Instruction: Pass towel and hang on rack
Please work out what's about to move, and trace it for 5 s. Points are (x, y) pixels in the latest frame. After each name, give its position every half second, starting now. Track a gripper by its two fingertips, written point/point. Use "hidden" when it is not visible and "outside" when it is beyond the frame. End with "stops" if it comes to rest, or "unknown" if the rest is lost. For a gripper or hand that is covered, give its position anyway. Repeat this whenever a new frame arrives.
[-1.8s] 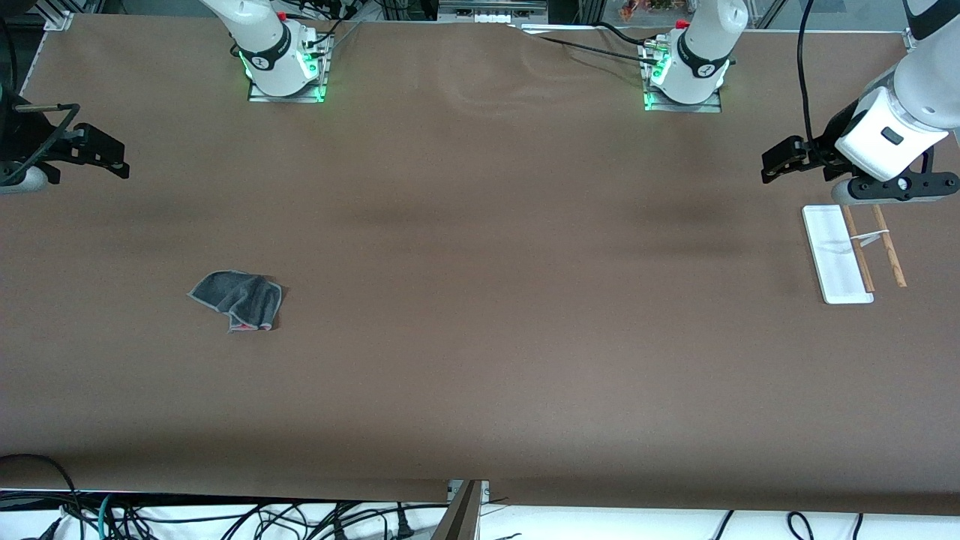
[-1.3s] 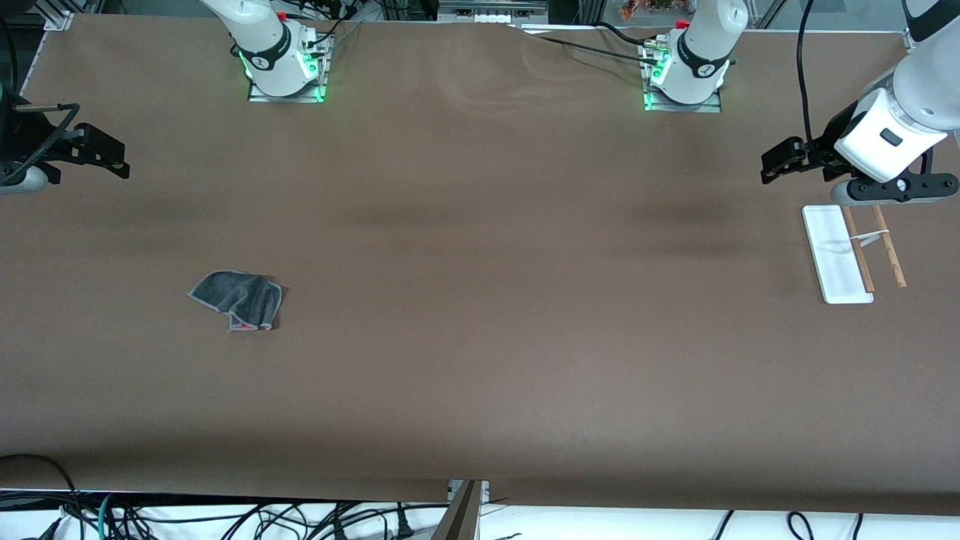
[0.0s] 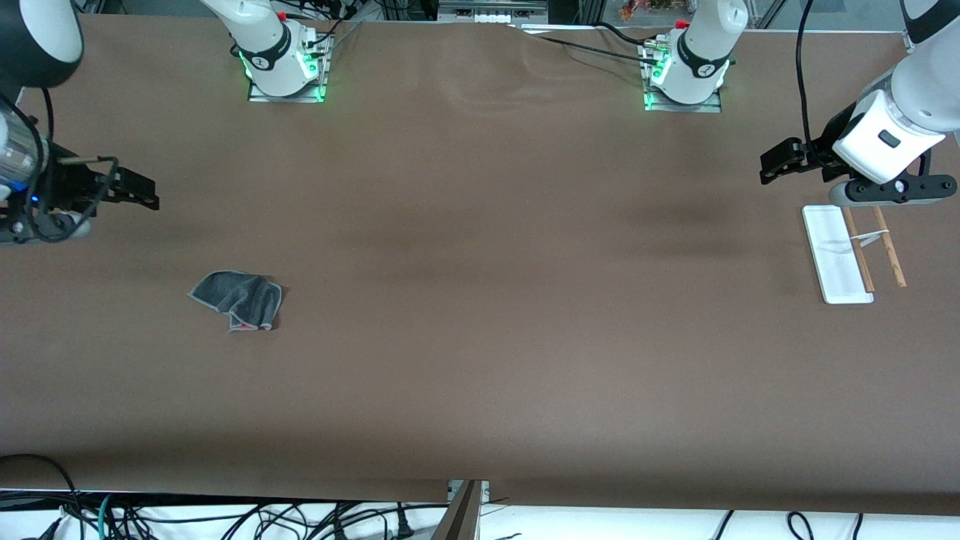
robot's right gripper: (96, 210)/(153, 204) (148, 243)/(200, 234) (208, 278)/(255, 267) (239, 297)/(281, 287) (255, 302)/(295, 292) (263, 300)/(302, 290) (268, 298)/(305, 289) (275, 295)/(296, 290) (274, 293)/(294, 288) (279, 292)/(280, 291) (266, 298)/(267, 297)

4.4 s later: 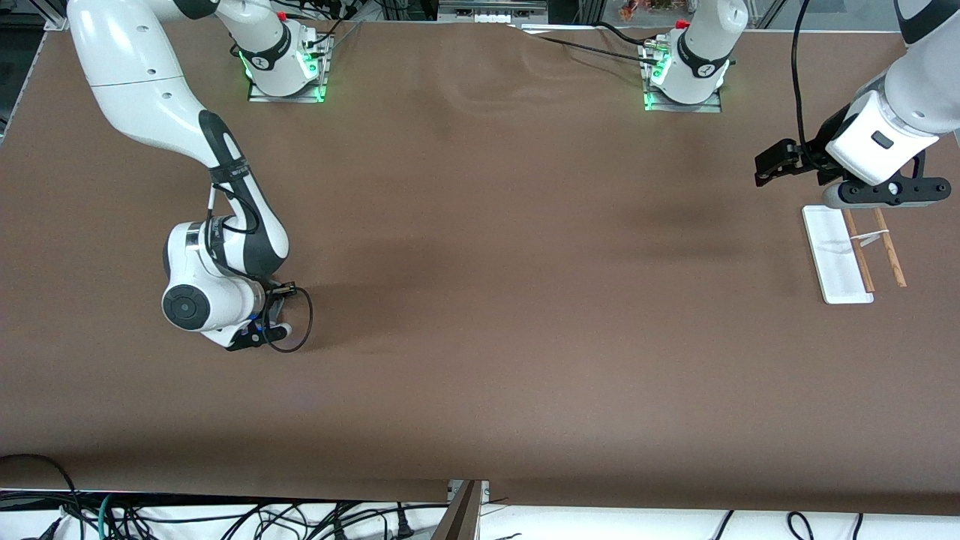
grey and pink towel: hidden (243, 305) (237, 306) (254, 311) (276, 315) (349, 308) (402, 299) (459, 281) (512, 253) (533, 236) (524, 237)
robot's left gripper: (759, 180)/(816, 178) (759, 180)/(816, 178) (759, 180)/(816, 179) (759, 180)/(816, 178) (759, 180)/(816, 178) (759, 180)/(816, 178) (758, 179)/(815, 178) (705, 172)/(760, 178) (660, 169)/(704, 194) (635, 183)/(658, 226) (610, 188)/(622, 234)
robot's right gripper: (279, 292)/(280, 291) (273, 296)/(274, 296) (229, 294)/(230, 294) (206, 289)/(207, 289) (227, 289)/(228, 289) (303, 278)/(304, 278) (379, 256)/(380, 256) (454, 229)/(455, 229) (512, 194)/(513, 194) (543, 175)/(544, 174) (546, 174)/(546, 173)

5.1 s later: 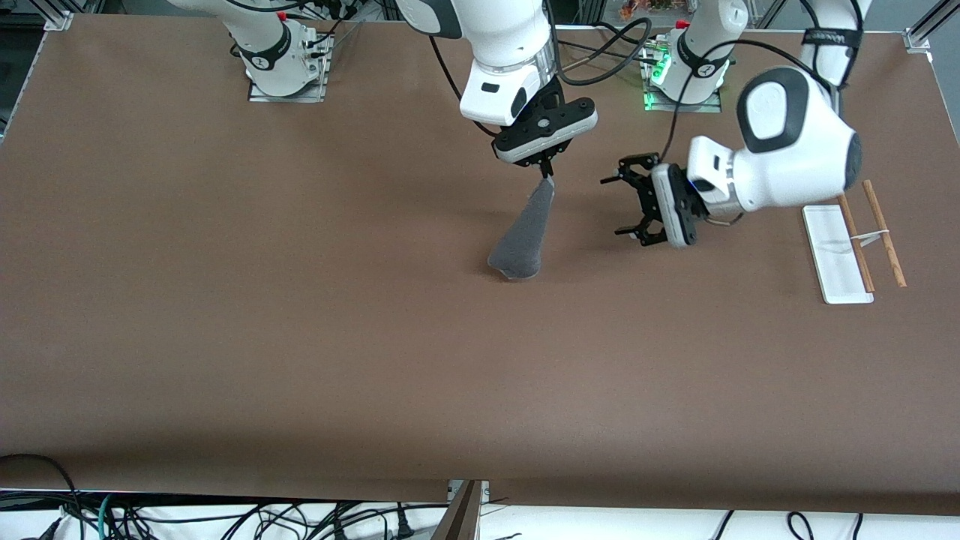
grey and pink towel: (523, 237) (533, 237) (539, 234) (534, 238) (527, 237) (531, 238) (557, 229) (650, 238) (807, 229) (917, 221) (945, 191)
robot's left gripper: (605, 184)/(618, 230) (562, 175)/(581, 218) (554, 180)/(571, 220) (546, 191)/(558, 217) (553, 207)/(553, 208) (555, 209)/(555, 210) (583, 223)/(583, 224) (681, 226)/(681, 227) (834, 220)/(834, 221) outside outside
robot's right gripper: (546, 174)/(547, 173) (547, 175)/(548, 174) (547, 175)/(548, 175) (547, 175)/(548, 175) (546, 176)/(548, 175) (546, 176)/(547, 175) (535, 181)/(554, 173) (510, 189)/(564, 168) (451, 220)/(508, 202) (385, 254)/(446, 241) (296, 274)/(359, 265)

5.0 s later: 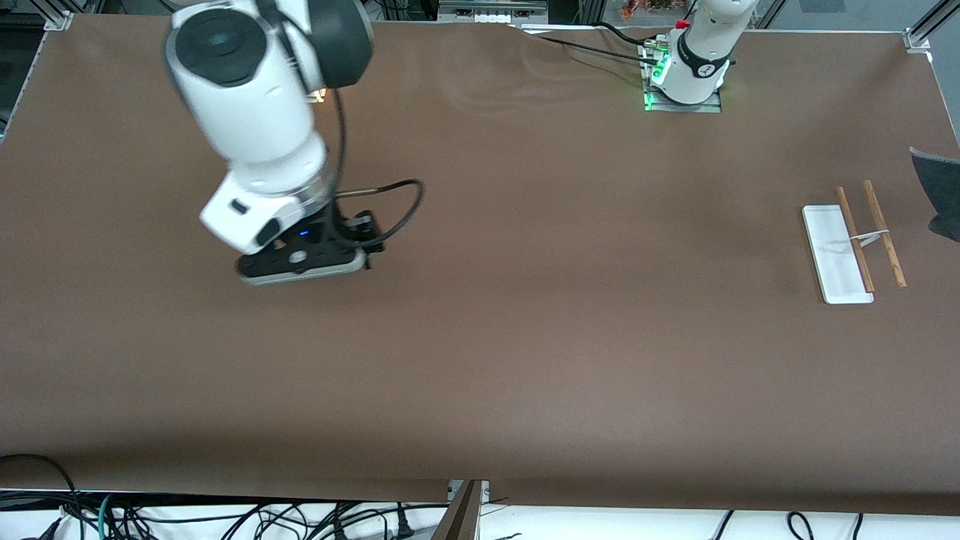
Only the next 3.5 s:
grey and pink towel: (946, 191) (910, 203) (878, 217) (863, 229) stops
robot's left gripper: outside (954, 183)/(955, 184) (913, 197)/(913, 198) (893, 213)/(894, 214) (886, 214)/(902, 226) (903, 212)/(940, 232) (894, 203)/(950, 224) (816, 205)/(878, 222)
robot's right gripper: (301, 273)/(363, 264) (159, 280)/(224, 276) (63, 259)/(130, 255) (50, 222)/(114, 218) (16, 198)/(82, 197) (33, 191)/(100, 185) stops

